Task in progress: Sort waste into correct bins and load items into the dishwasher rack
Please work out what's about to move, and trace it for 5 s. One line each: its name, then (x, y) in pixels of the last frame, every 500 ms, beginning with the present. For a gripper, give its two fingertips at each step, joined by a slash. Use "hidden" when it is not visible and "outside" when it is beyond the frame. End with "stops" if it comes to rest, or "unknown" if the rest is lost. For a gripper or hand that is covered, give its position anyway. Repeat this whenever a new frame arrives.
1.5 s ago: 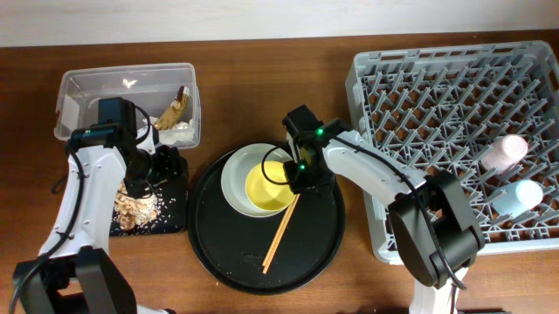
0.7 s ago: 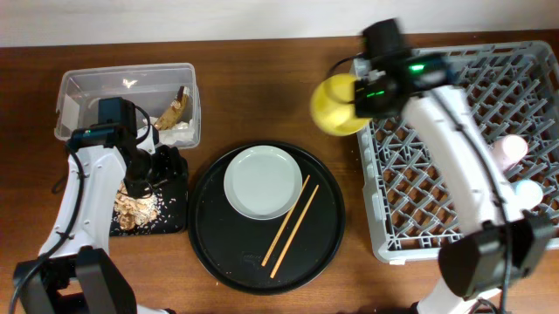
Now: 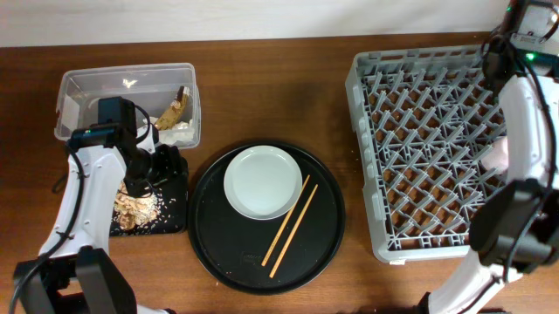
yellow bowl: hidden hidden hidden (520, 77) (509, 71) (510, 70) (496, 78) (480, 95) stops
robot's right gripper: outside (556, 90)/(557, 91) (541, 87)/(541, 87) (524, 79)/(525, 79) (526, 68)/(526, 68) (519, 74)/(519, 74) (502, 87)/(502, 87) (471, 96)/(498, 98) (362, 122)/(393, 125) (289, 178)/(312, 175) (295, 180)/(298, 179)

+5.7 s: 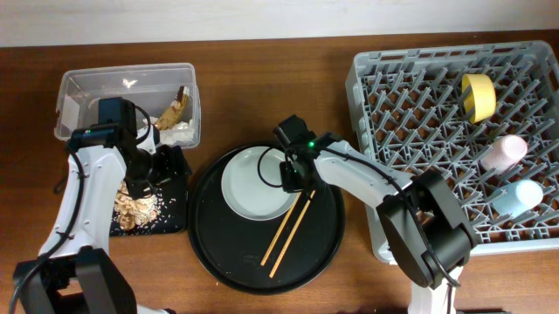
pale grey plate: (260, 183) (309, 118) (429, 72) (433, 91) (432, 100) stops
wooden chopstick: (294, 231) (296, 230) (296, 229) (296, 229) (296, 229) (297, 230) (300, 233) (299, 237) (317, 217) hidden hidden
wooden chopstick: (286, 221) (286, 219) (286, 219) (286, 219) (286, 219) (285, 219) (281, 220) (278, 229) (282, 227) stops
round black tray: (266, 217) (267, 218) (267, 218) (267, 218) (267, 218) (266, 218) (263, 218) (258, 231) (263, 233) stops
robot's right gripper: (296, 184)/(299, 183) (330, 132)/(331, 132) (483, 68)/(483, 68) (467, 92)/(467, 92) (425, 100)/(460, 102) (318, 169)/(350, 172) (291, 223)/(318, 225) (301, 225)/(301, 225) (315, 215)/(315, 215) (375, 142)/(375, 142) (388, 162)/(391, 162)

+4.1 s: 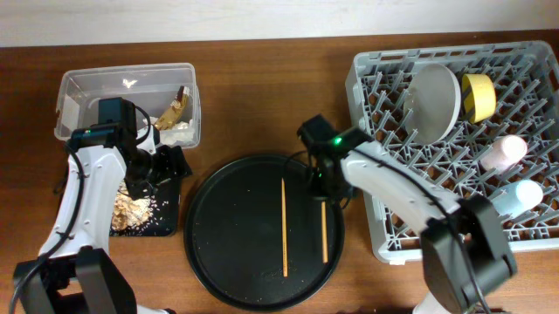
wooden chopstick: (323, 211) hidden hidden hidden hidden hidden hidden hidden (377, 157) stops
wooden chopstick: (284, 225) (284, 225) (284, 225) (284, 225) (286, 226) (295, 220) (327, 200) (372, 173) (382, 173) (383, 168) (383, 168)
robot's left gripper: (159, 189)/(191, 173) (159, 189)/(191, 173) (159, 189)/(191, 173) (159, 189)/(191, 173) (159, 189)/(191, 173) (159, 189)/(191, 173) (160, 189)/(191, 173) (160, 189)/(191, 173) (159, 189)/(192, 173) (178, 182)/(218, 172) (169, 214)/(212, 207)
robot's right gripper: (324, 197)/(324, 197) (399, 139)/(400, 139) (384, 160)/(394, 160) (329, 159)/(344, 156) (280, 224)/(295, 221) (295, 225)/(295, 225) (318, 183)/(318, 183) (387, 150)/(388, 150) (381, 163)/(391, 162) (387, 151)/(414, 153) (385, 192)/(413, 195)

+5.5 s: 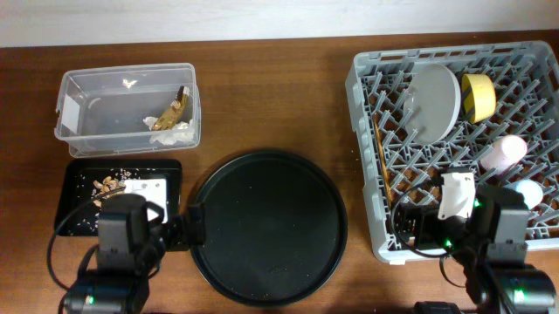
robot's left gripper: (157, 209)/(203, 206) (155, 209)/(202, 207) (155, 209)/(202, 207) (155, 209)/(202, 207) (155, 209)/(202, 207) (155, 209)/(202, 207) (160, 197)/(205, 198) stops
robot's right gripper: (393, 205)/(437, 203) (392, 205)/(437, 203) (393, 197)/(441, 190) (392, 191)/(438, 187) stops

